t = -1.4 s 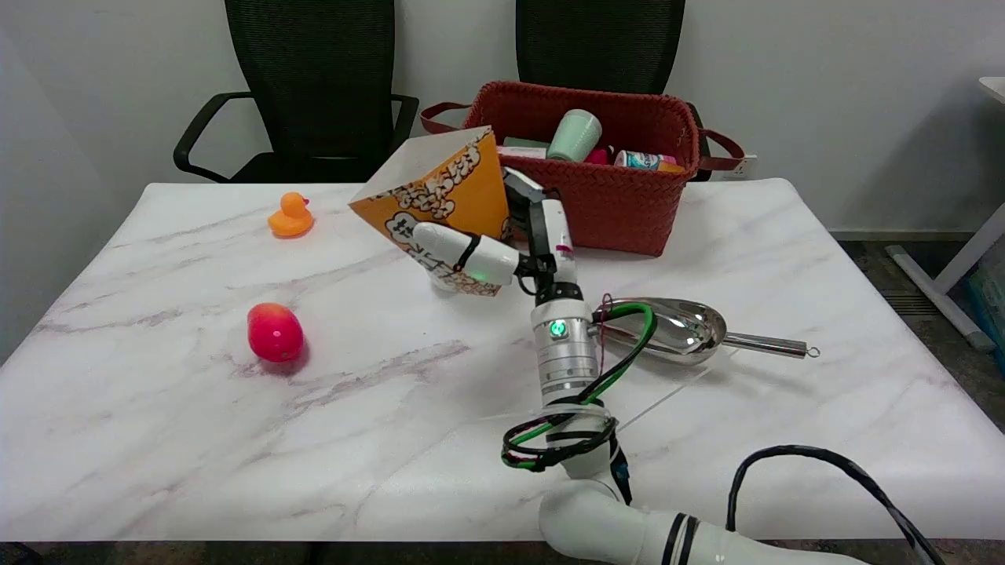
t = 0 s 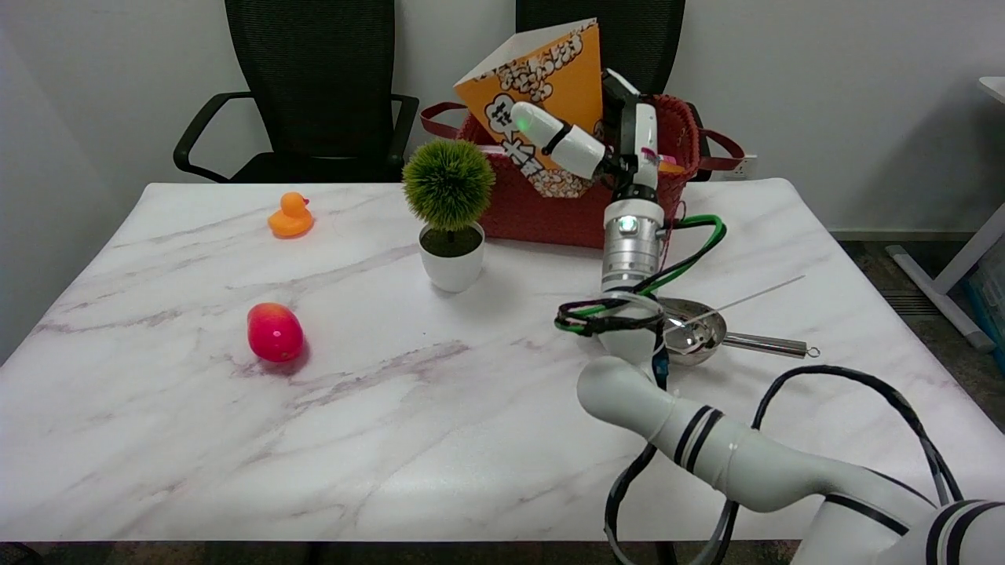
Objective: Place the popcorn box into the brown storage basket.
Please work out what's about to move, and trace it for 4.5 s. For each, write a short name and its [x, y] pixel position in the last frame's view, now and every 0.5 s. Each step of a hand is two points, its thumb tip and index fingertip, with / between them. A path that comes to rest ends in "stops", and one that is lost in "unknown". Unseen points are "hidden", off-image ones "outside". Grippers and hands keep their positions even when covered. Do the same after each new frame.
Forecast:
orange popcorn box: [542, 105] [569, 80] [591, 63] [589, 72] [581, 86] [584, 109] [589, 133] stops
white five-fingered robot hand: [513, 110]/[579, 64] [538, 82]/[603, 40] [562, 62]/[623, 29] [560, 69]/[615, 40] [551, 82]/[601, 56] [550, 99]/[614, 61] [551, 118]/[633, 63] [547, 120]/[634, 52] [564, 102]/[658, 31] [597, 71]/[697, 5]

